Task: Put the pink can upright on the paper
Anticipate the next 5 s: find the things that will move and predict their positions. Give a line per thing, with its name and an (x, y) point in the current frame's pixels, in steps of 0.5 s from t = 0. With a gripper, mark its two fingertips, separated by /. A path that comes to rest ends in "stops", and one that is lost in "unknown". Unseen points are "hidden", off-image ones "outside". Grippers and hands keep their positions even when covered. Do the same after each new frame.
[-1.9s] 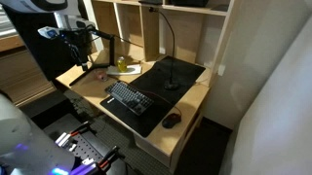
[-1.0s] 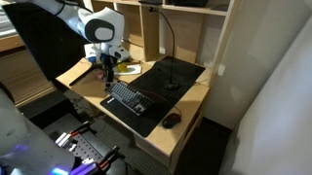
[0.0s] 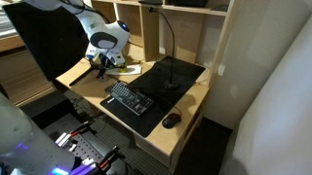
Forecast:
gripper: (99, 78)/(101, 68) (97, 78)/(104, 70) (100, 79)/(108, 72) (103, 76)/(113, 71) (101, 76)/(111, 71) (99, 76)/(109, 72) (98, 78)/(108, 75) (102, 79)/(112, 74) (102, 79)/(112, 74) (98, 74)/(108, 69) (102, 77)/(112, 73)

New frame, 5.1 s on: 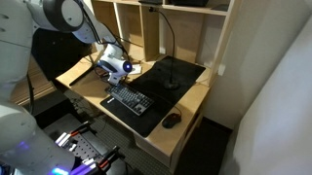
pink can: (101, 75) (101, 74) hidden hidden hidden hidden (106, 68) (116, 64) (121, 56) (128, 54) (133, 53)
gripper: (102, 77)/(112, 73) (98, 78)/(107, 75) (95, 77)/(105, 73) (97, 78)/(105, 73) (99, 78)/(105, 73) (101, 78)/(108, 74) (107, 69)/(114, 64) (111, 70)/(118, 64) (119, 58)/(126, 52) (129, 59)/(135, 53) (131, 55)/(137, 49)

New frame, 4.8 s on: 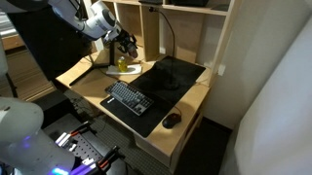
pink can: (133, 52) (134, 56) (134, 59) (133, 61) (133, 63) stops
gripper: (131, 55)/(136, 48) (133, 59)/(139, 53) (131, 61)/(138, 57) (129, 64)/(137, 61) (130, 63)/(137, 61) (128, 66)/(136, 64) (129, 67)/(137, 66) (129, 67)/(136, 66) (129, 67)/(137, 65) (129, 67)/(137, 65) (127, 61)/(137, 59)

